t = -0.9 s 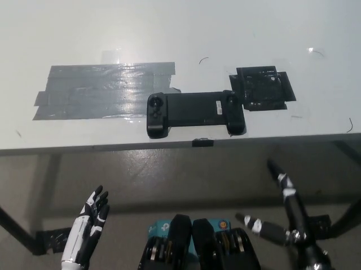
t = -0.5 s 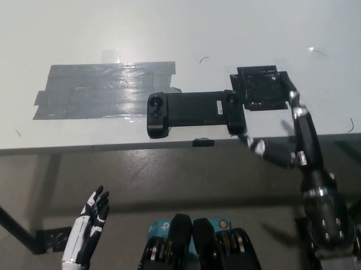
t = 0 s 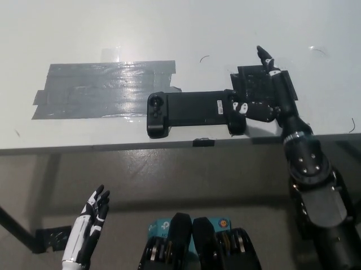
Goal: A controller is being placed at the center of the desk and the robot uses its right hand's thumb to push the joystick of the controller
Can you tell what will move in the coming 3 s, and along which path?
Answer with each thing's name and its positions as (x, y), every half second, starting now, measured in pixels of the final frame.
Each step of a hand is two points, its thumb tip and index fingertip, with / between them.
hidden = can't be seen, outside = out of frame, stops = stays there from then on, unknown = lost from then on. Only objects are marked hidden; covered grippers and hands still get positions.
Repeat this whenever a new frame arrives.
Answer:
left robot hand: (107, 205)/(103, 186) (108, 204)/(103, 184) (108, 200)/(104, 180) (108, 196)/(104, 176) (106, 194)/(104, 174) (104, 189)/(104, 169) (107, 195)/(104, 174)
right robot hand: (227, 105)/(258, 47) (222, 102)/(250, 52) (226, 101)/(254, 61) (235, 92)/(253, 61) (222, 59)/(259, 10) (240, 117)/(285, 50) (240, 193)/(275, 136)

